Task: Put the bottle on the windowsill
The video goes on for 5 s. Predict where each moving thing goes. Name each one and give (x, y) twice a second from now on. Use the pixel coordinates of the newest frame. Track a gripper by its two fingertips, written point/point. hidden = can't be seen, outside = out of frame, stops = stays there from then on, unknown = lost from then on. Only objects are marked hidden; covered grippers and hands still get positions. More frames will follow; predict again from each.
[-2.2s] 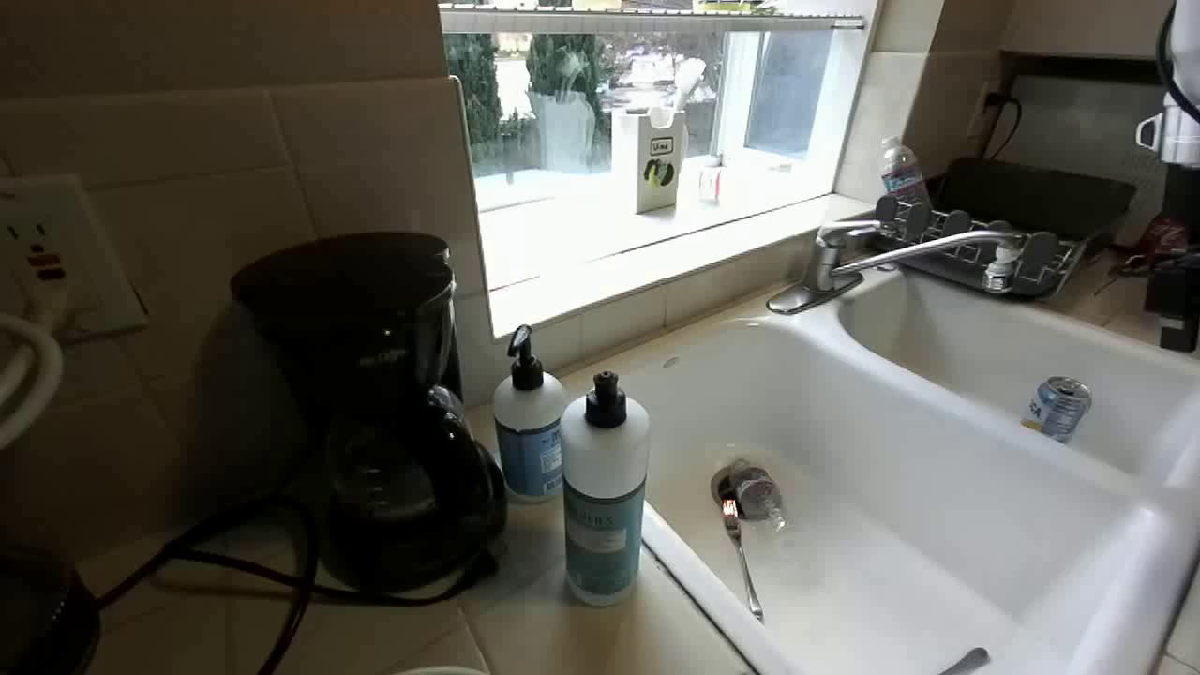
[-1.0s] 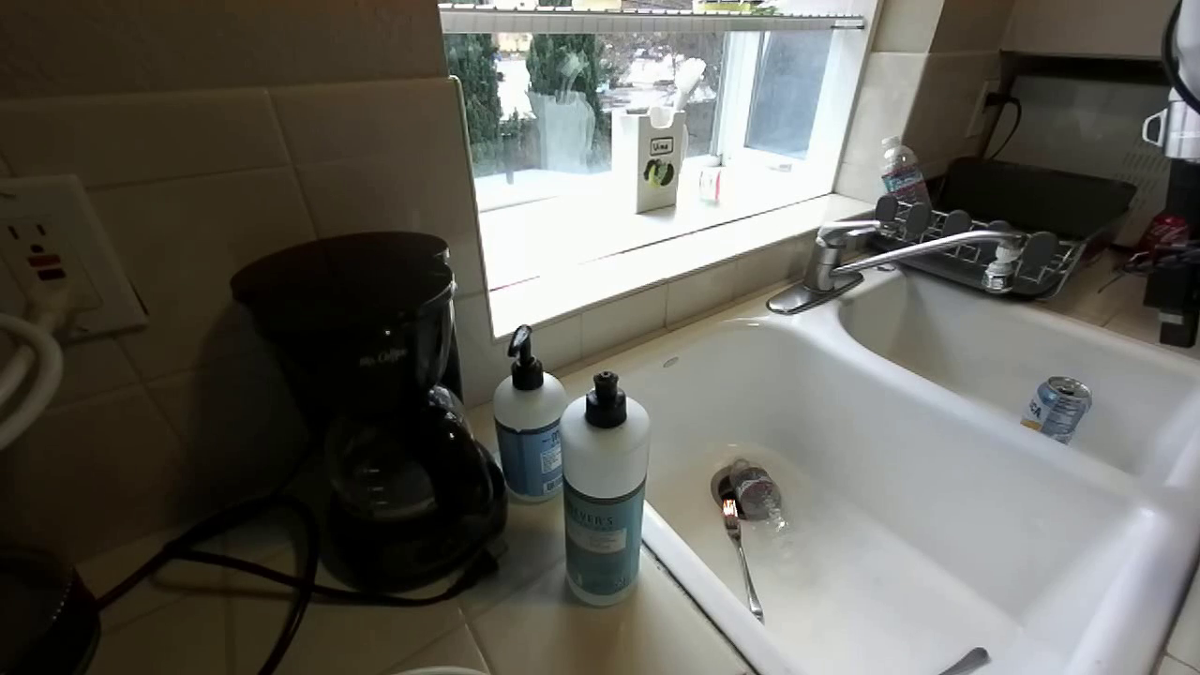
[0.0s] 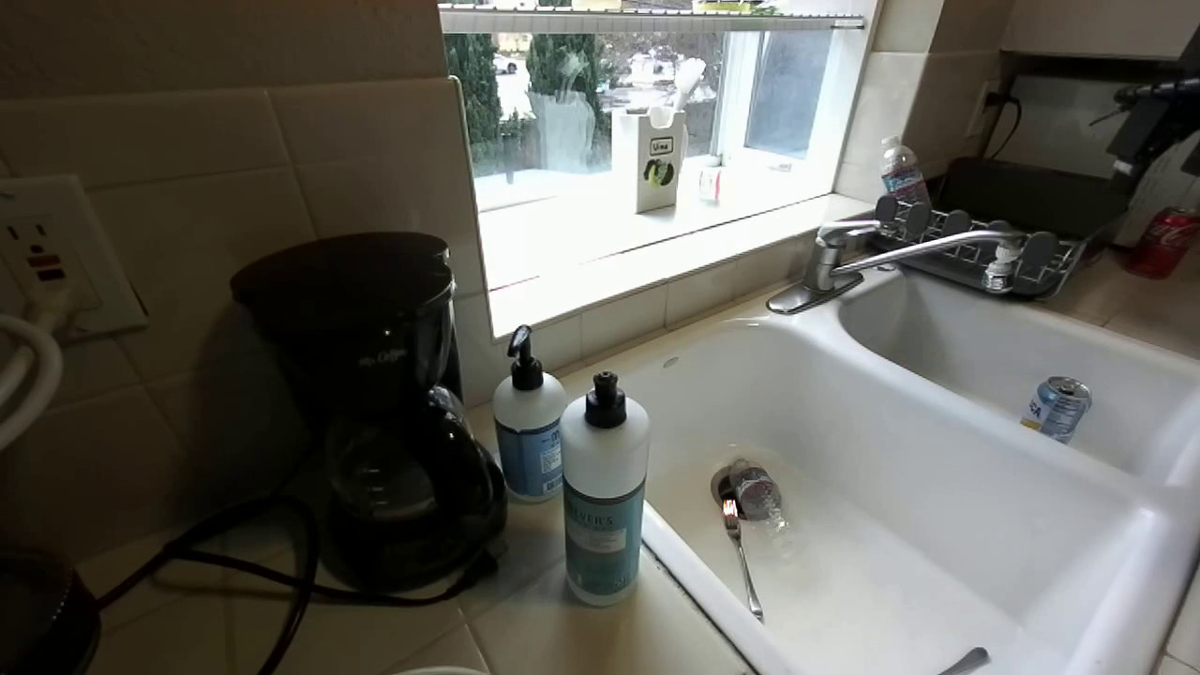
gripper: (1190, 172)/(1119, 192) (1140, 88)/(1077, 106) (1149, 86)/(1085, 106) (1158, 89)/(1103, 112) (1070, 131)/(1023, 146) (1060, 128)/(1013, 143) (1016, 141)/(987, 155) (1011, 139)/(982, 153) (968, 168)/(946, 182) (931, 170)/(910, 185) (912, 174)/(892, 187)

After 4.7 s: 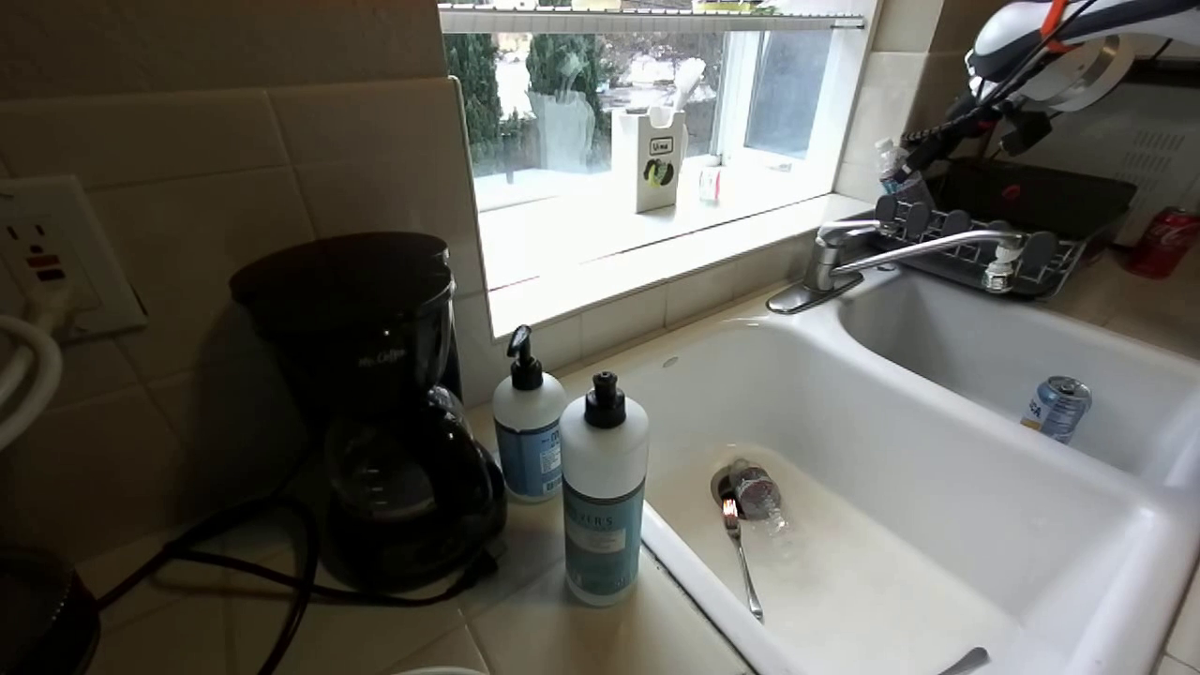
clear plastic water bottle: (906, 188) (907, 188) (911, 186) (945, 164) (943, 120) (888, 98) (853, 103) (779, 128) (705, 154) (682, 166) (676, 173)
gripper: (918, 168)/(897, 182) (909, 178)/(890, 192) (903, 178)/(892, 187) (934, 161)/(926, 168) (936, 110)/(933, 119) (871, 89)/(875, 97) (850, 95)/(858, 102) (777, 105)/(790, 114) (694, 152)/(709, 160) (669, 164)/(683, 170) (663, 172)/(677, 178)

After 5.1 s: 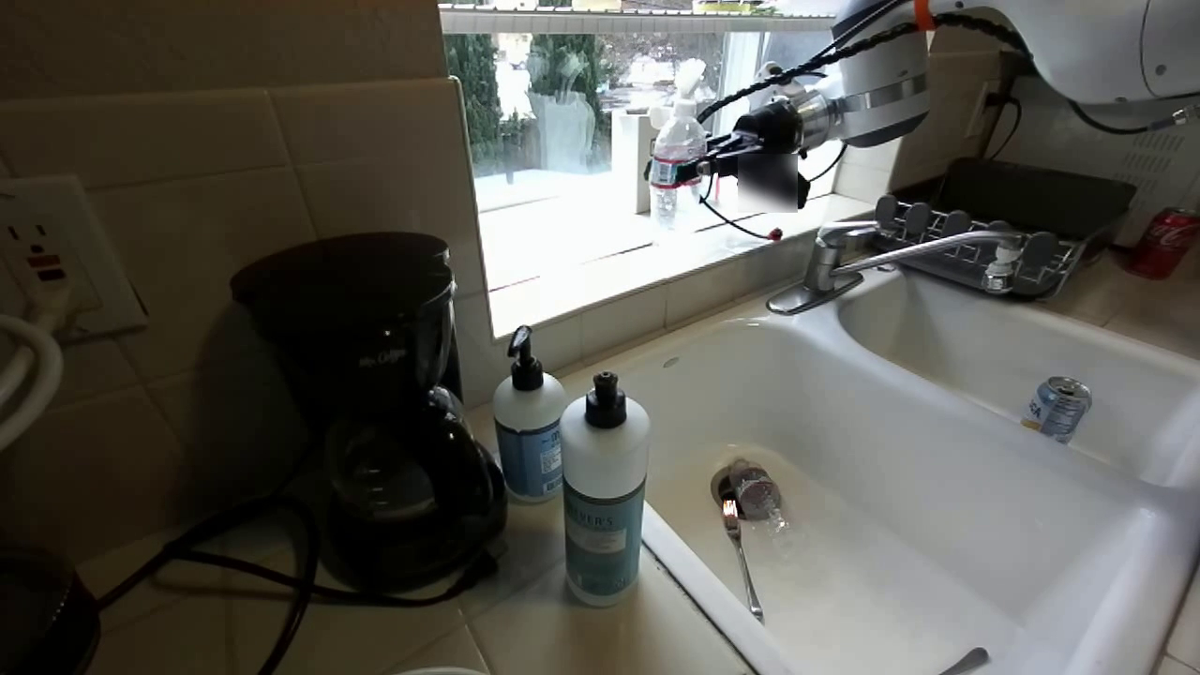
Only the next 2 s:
gripper: (664, 173)/(677, 179) (661, 185)/(674, 192) (653, 182)/(662, 190) (649, 191)/(659, 198) (658, 179)/(680, 195)

